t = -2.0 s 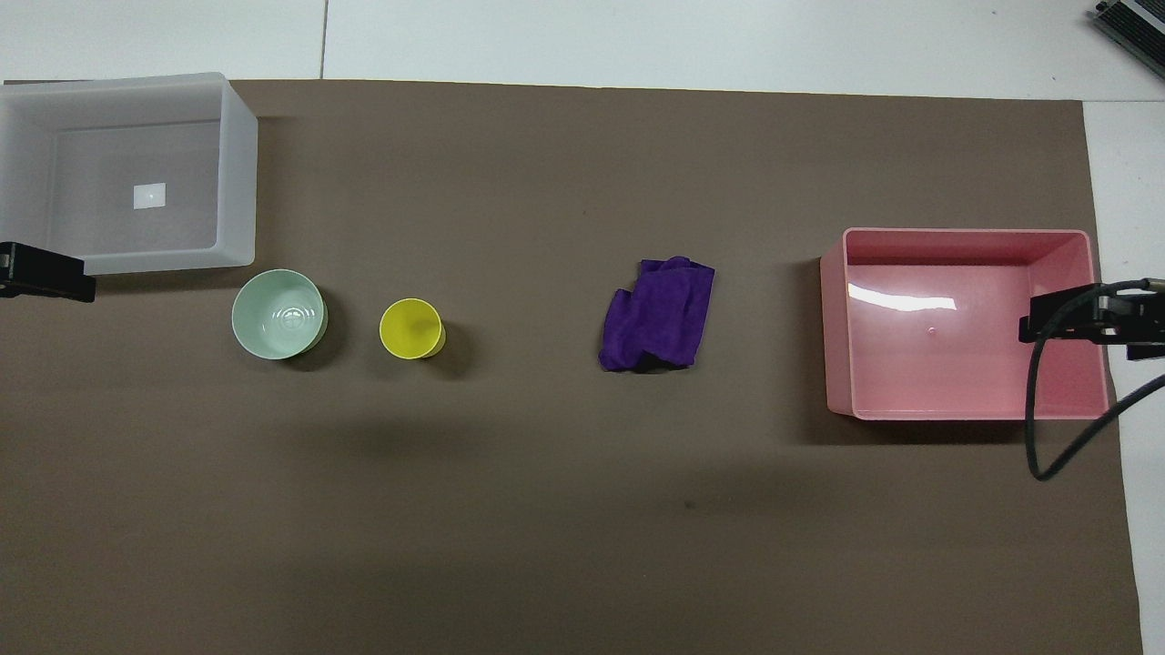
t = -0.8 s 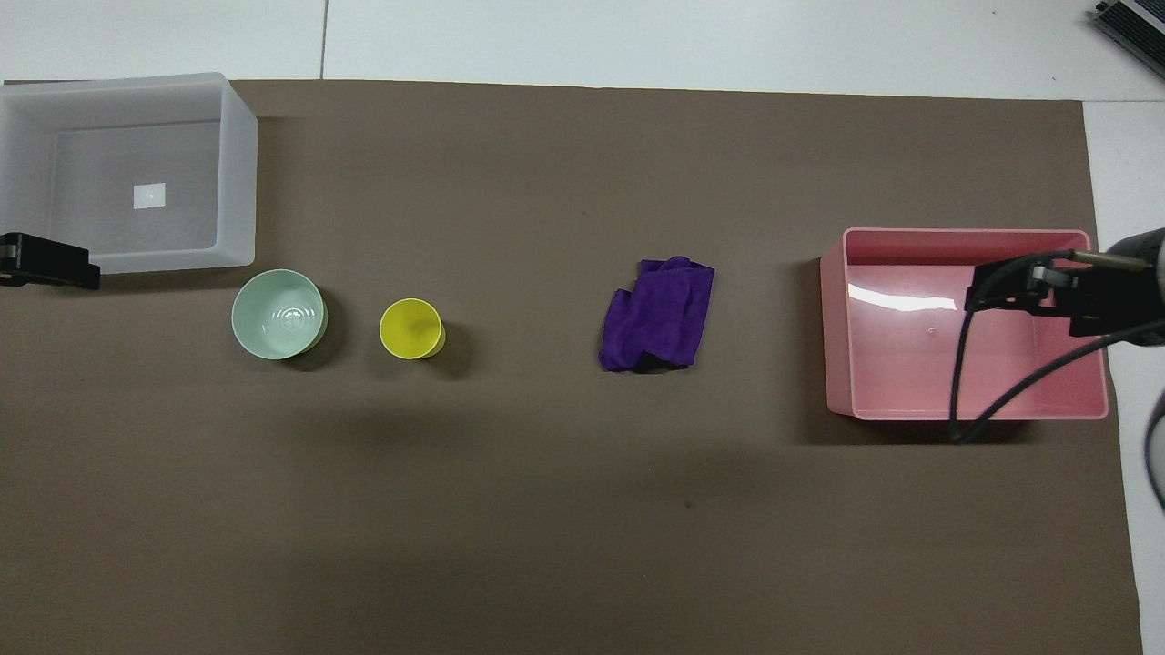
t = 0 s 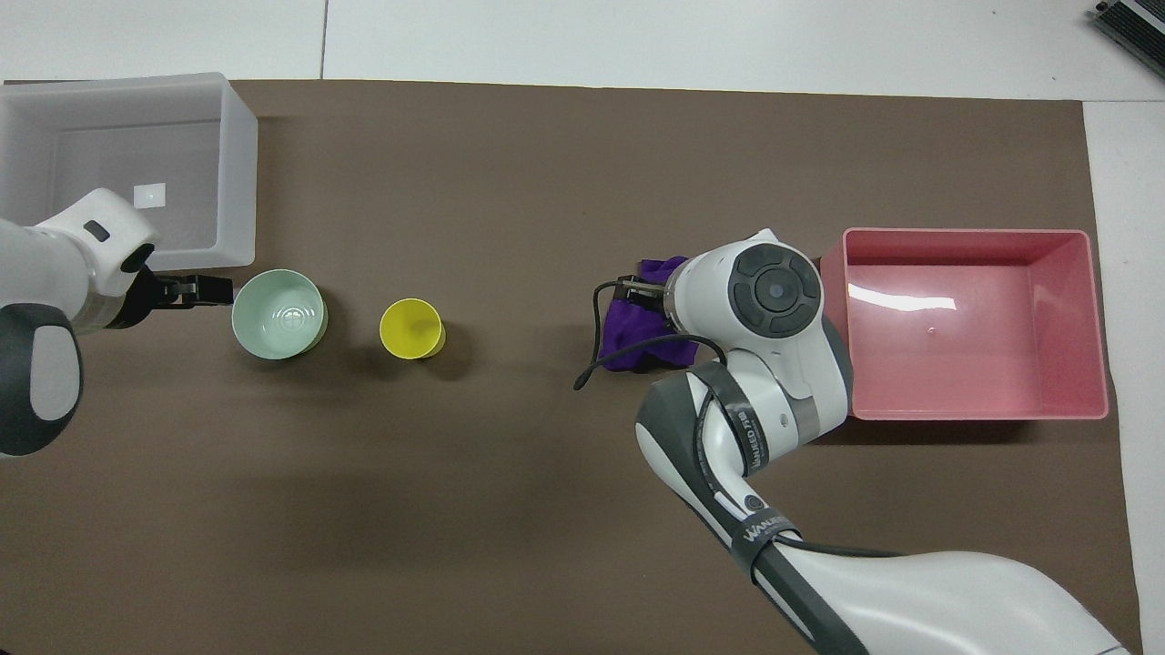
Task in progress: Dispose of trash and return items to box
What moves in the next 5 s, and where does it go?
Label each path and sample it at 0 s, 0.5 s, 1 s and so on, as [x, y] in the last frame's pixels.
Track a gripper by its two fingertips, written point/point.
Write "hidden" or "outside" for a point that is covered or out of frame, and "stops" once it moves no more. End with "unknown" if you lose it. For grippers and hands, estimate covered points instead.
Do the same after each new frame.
pale green bowl: [279, 315] [279, 315] [284, 315] [240, 262] [144, 180] [119, 135] [141, 148] [153, 166] [151, 167] [151, 167] hidden
purple cloth: [657, 315] [657, 315] [659, 316] [695, 311] [814, 296] [950, 285] [977, 302] [954, 320] [947, 320] [937, 320] [937, 320]
robot's left gripper: [235, 293]/[162, 298] [272, 297]/[209, 300] [251, 297]/[247, 298] [175, 257]/[173, 257] [66, 182]/[64, 183] [68, 137]/[66, 138] [94, 152]/[93, 152] [113, 170]/[99, 174] [109, 143]/[33, 157] [225, 213]/[145, 214] [355, 284]/[285, 273]
robot's right gripper: [693, 320]/[630, 305] [686, 342]/[625, 329] [659, 345]/[631, 340] [679, 341]/[673, 340] [791, 328]/[784, 327] [969, 314]/[962, 314] [977, 329]/[971, 328] [954, 343]/[948, 342] [967, 331]/[918, 325] [972, 313]/[893, 296] [1031, 327]/[939, 306]

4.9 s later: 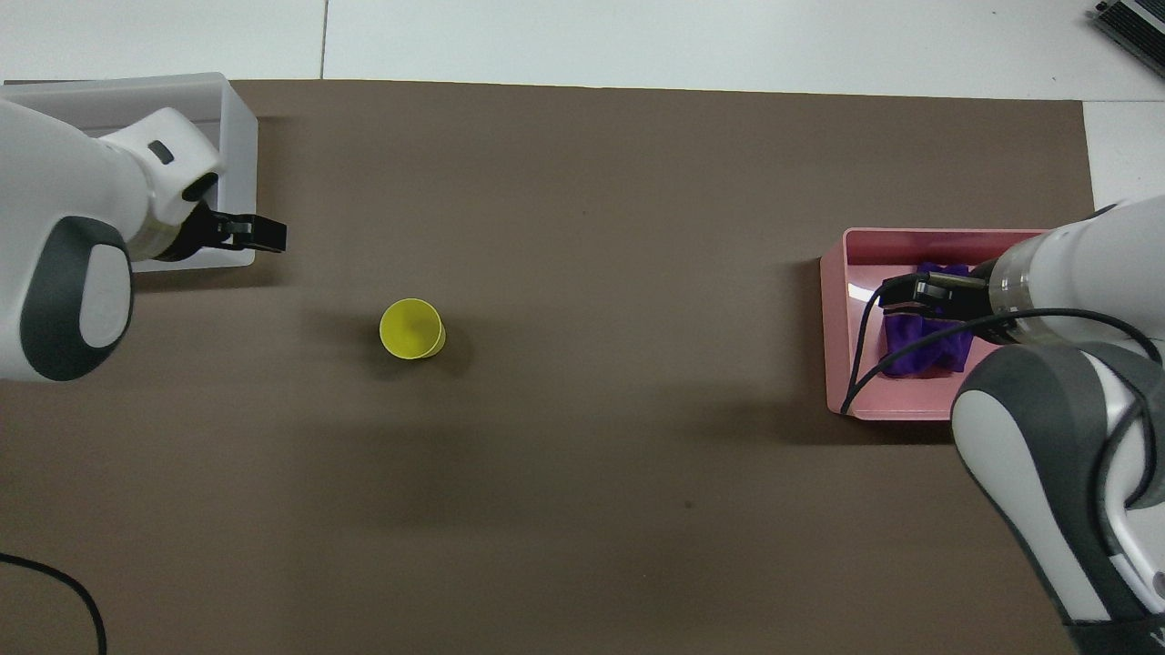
yellow cup: [411, 329] [411, 329] [411, 329] [289, 223] [153, 160] [117, 142] [142, 159] stops
robot's left gripper: [344, 277]/[273, 266] [411, 315]/[347, 301] [387, 306]/[379, 304] [254, 217]/[252, 217] [88, 150]/[86, 150] [69, 136]/[67, 136] [104, 157]/[100, 159] [115, 143]/[64, 156] [159, 166]/[82, 164] [149, 260]/[62, 249] [90, 281]/outside
robot's right gripper: [1020, 327]/[930, 305] [1119, 340]/[1016, 321] [1112, 348]/[1010, 331] [1159, 336]/[1053, 321] outside/[1064, 320] [1139, 340]/[1033, 329] stops

